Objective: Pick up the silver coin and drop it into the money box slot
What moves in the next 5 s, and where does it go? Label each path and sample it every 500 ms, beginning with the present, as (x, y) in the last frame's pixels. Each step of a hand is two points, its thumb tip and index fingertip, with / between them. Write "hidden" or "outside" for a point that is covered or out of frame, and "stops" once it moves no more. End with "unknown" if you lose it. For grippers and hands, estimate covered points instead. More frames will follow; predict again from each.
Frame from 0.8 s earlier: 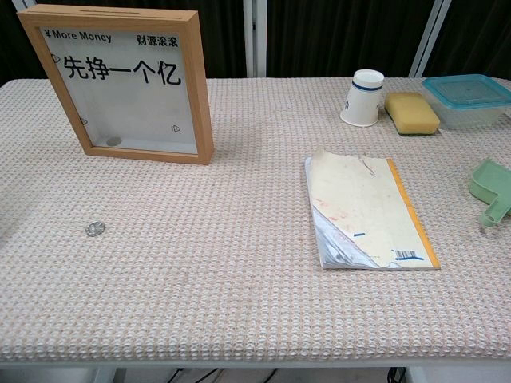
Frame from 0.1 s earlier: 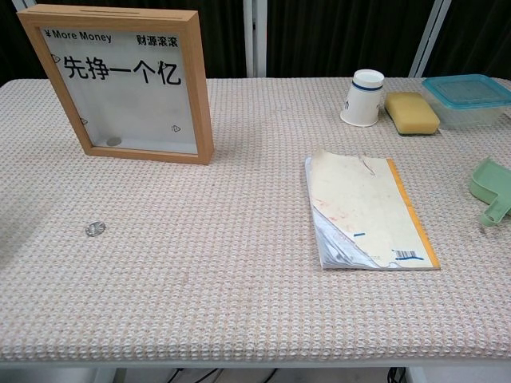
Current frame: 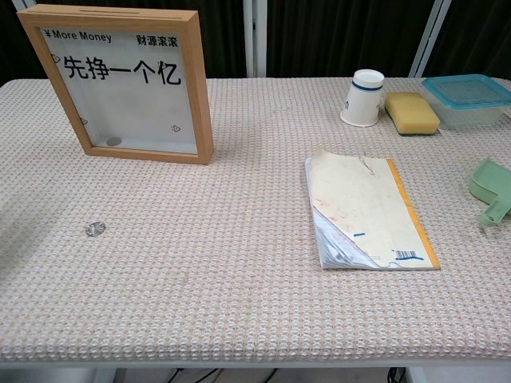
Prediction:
left robot hand: outside outside (44, 250)/(76, 198) (69, 253)/(96, 210) (79, 251)/(100, 219) (79, 246)/(100, 223) (82, 240)/(102, 223) (92, 233)/(107, 222) (96, 229)/(101, 216) (95, 227)/(95, 216) (95, 223)/(95, 217)

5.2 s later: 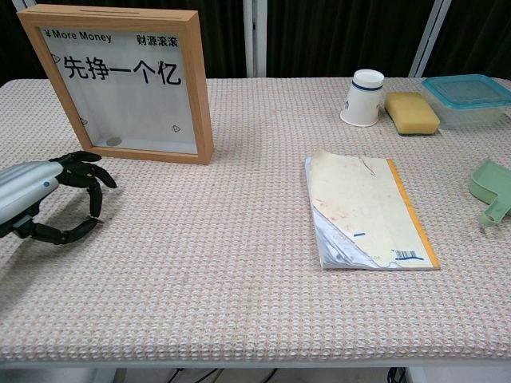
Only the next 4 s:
silver coin: (95, 220) (6, 170) hidden hidden hidden (105, 2) (102, 6) (119, 88) (131, 142)
left robot hand: (96, 221)/(95, 216) (2, 172)/(3, 166) outside outside outside (103, 2)/(106, 0) (103, 6)/(104, 2) (95, 7)/(101, 2) outside

